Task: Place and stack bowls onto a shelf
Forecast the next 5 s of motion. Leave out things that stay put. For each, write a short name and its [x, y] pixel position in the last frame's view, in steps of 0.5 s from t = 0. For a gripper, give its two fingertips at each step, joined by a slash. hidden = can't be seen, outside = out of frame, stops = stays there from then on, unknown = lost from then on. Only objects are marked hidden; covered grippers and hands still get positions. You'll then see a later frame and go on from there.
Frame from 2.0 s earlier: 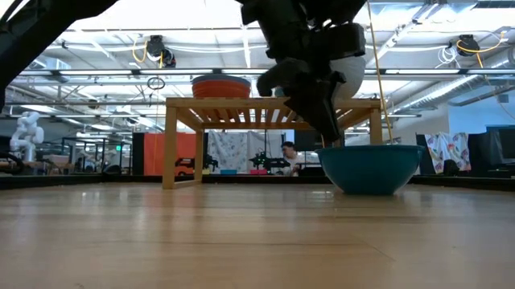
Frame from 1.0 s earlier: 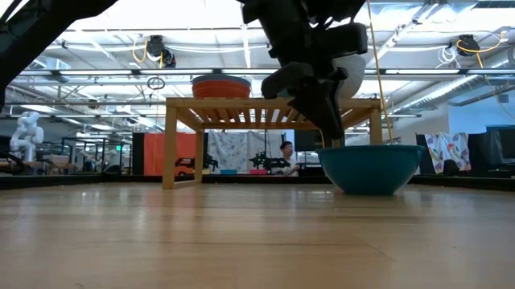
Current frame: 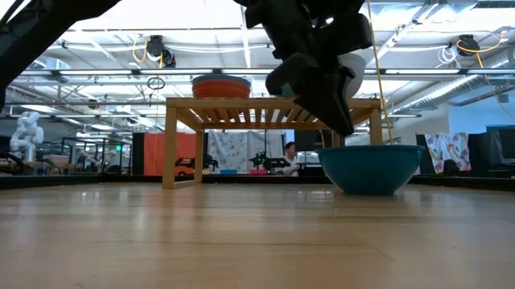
large teal bowl: [369, 169] [371, 169] [371, 169] [371, 169] [371, 169] [372, 168] [375, 168] [376, 168] [376, 167] [377, 167] [380, 163]
robot's left gripper: [349, 134]/[347, 135] [345, 148]/[343, 150] [350, 132]/[347, 134] [349, 133]/[346, 134] [350, 136]/[347, 137] [350, 138]/[348, 139] [352, 141]/[349, 143] [349, 143]/[347, 145] [353, 141]/[350, 143] [358, 150]/[356, 152] [358, 149]/[357, 150]

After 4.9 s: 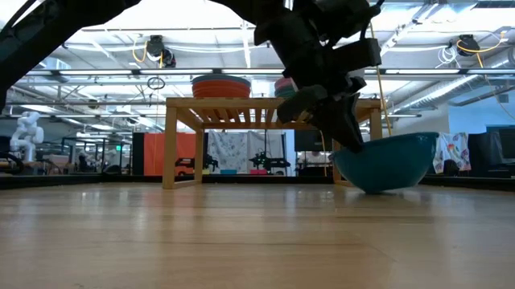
large teal bowl: [385, 162] [359, 165] [315, 128] [270, 79] [238, 40] [230, 45] [227, 53] [227, 63] [228, 69] stops
robot's left gripper: [358, 149]/[357, 150] [336, 150]/[336, 150] [294, 94]/[293, 94] [243, 44]/[242, 43] outside [212, 12]/[212, 12] [213, 24]/[213, 24] [216, 43]/[216, 43] [217, 50]/[217, 50] stops

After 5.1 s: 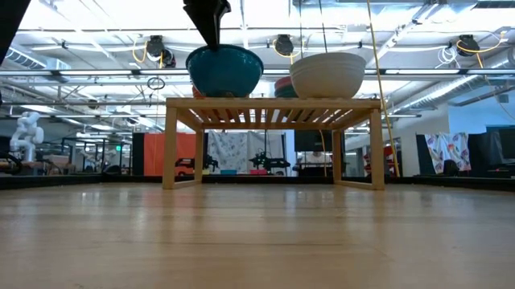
robot's left gripper: [216, 52]/[214, 52] [216, 52]/[214, 51] [216, 51]/[214, 51] [210, 51]/[208, 50] [208, 43]/[206, 42] outside outside outside outside outside outside

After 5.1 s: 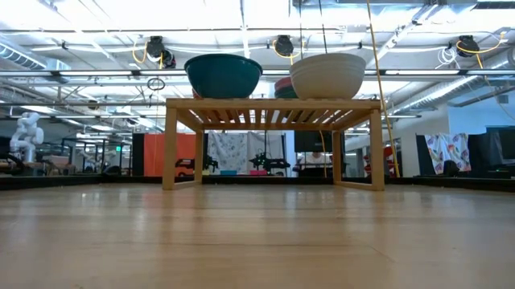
robot's left gripper: outside outside outside outside outside outside outside outside [89, 1]/outside [103, 29]/[100, 25] [104, 25]/[100, 22]
robot's right gripper: outside outside outside outside outside outside outside outside [410, 9]/[408, 14] [393, 33]/[392, 37] [388, 52]/[387, 56]

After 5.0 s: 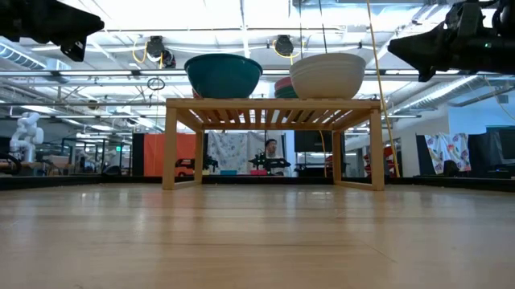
robot's left gripper: [104, 25]/[100, 22] [104, 27]/[100, 23] [108, 52]/[105, 50] [119, 74]/[116, 72] stops
robot's right gripper: [388, 52]/[387, 56] [386, 68]/[385, 71] [385, 75]/[383, 79] [384, 78]/[383, 82] [384, 85]/[382, 89] [384, 107]/[383, 112] stops

